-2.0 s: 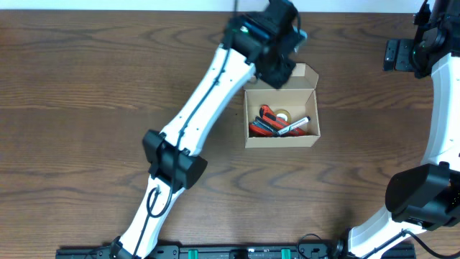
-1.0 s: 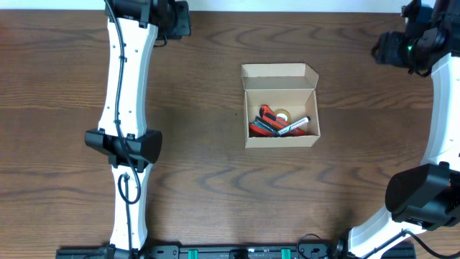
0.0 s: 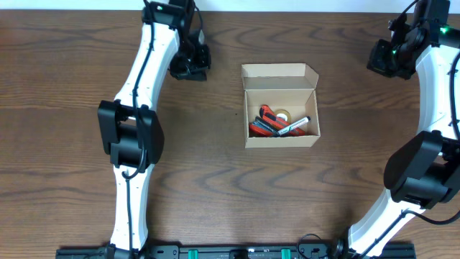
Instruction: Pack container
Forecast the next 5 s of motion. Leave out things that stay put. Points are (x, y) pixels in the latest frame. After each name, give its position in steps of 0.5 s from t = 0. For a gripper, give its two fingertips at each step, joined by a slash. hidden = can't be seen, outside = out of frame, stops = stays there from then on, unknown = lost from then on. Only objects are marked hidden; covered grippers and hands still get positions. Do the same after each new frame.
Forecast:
robot's left gripper: (205, 79)/(205, 79) (223, 85)/(224, 85) (229, 91)/(229, 91) (233, 78)/(234, 78) (233, 84)/(234, 84) (236, 84)/(236, 84) stops
robot's right gripper: (371, 66)/(371, 66) (357, 78)/(357, 78) (340, 86)/(340, 86) (339, 69)/(339, 69) (325, 79)/(325, 79) (319, 76)/(319, 76) (317, 79)/(317, 79) (318, 81)/(318, 81) (315, 81)/(315, 81) (311, 79)/(311, 79) (308, 81)/(308, 81)

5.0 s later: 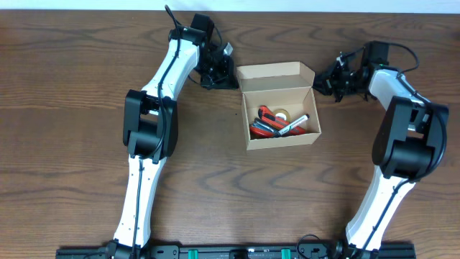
cardboard box with hinged lid: (279, 106) (279, 106) (280, 105) (280, 100) (280, 97) (279, 93) (280, 95) (282, 99) (282, 110) (282, 118) (282, 118)
robot's left gripper: (236, 87)/(237, 86) (236, 88)/(236, 88) (241, 86)/(241, 86) (245, 84)/(245, 84) (244, 80)/(244, 80) (243, 77)/(244, 77) (247, 74)/(247, 74) (253, 60)/(253, 60) (260, 77)/(261, 77) (255, 80)/(255, 80) (241, 78)/(241, 78)
robot's right gripper: (308, 81)/(308, 81) (305, 89)/(305, 89) (302, 83)/(302, 83) (302, 77)/(302, 77) (304, 70)/(304, 70) (305, 65)/(305, 65) (307, 58)/(307, 58) (313, 45)/(313, 45) (315, 76)/(315, 76) (327, 94)/(327, 94) (297, 113)/(297, 113)

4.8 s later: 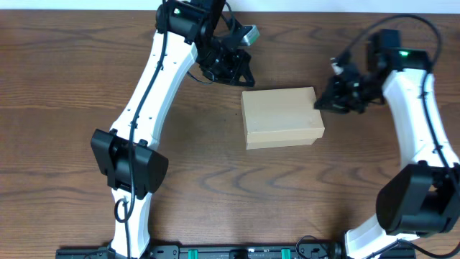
robot's left gripper: (251, 83)/(251, 83) (229, 68)/(229, 68) (225, 68)/(226, 68) (225, 68)/(226, 68) (225, 68)/(226, 68) (225, 68)/(226, 68) (202, 67)/(203, 67) (150, 88)/(151, 88) (115, 158)/(117, 158) (127, 188)/(129, 188) (156, 173)/(157, 173)
robot's right gripper: (315, 107)/(315, 107) (286, 120)/(286, 120) (287, 121)/(287, 121) (287, 123)/(287, 123) (285, 135)/(285, 135) (294, 113)/(294, 113) (345, 86)/(345, 86) (369, 108)/(369, 108) (375, 142)/(375, 142) (375, 176)/(375, 176) (360, 158)/(360, 158)

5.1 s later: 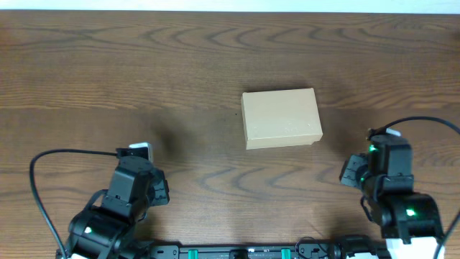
robot's left gripper: (157, 173)/(158, 173) (158, 184)/(158, 183) (156, 183)/(161, 182) (143, 183)/(176, 176) stops
robot's right gripper: (358, 159)/(358, 159) (349, 168)/(349, 168) (339, 160)/(365, 171) (335, 156)/(370, 171) (335, 156)/(370, 171) (335, 156)/(370, 171) (336, 156)/(371, 171) (347, 123)/(391, 127) (351, 123)/(397, 126) (353, 130)/(399, 134) (356, 131)/(403, 136)

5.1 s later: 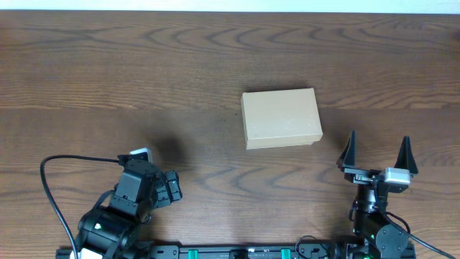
robot's left gripper: (143, 183)/(176, 176) (142, 183)/(176, 176) (142, 183)/(176, 176) (142, 183)/(176, 176) (143, 183)/(176, 176) (142, 183)/(176, 176) (115, 133)/(154, 130) (93, 138)/(136, 137) (105, 134)/(145, 134) (104, 140)/(144, 139) (111, 147)/(148, 146)
robot's right gripper: (355, 132)/(402, 137) (343, 136)/(386, 139) (333, 144)/(374, 144) stops

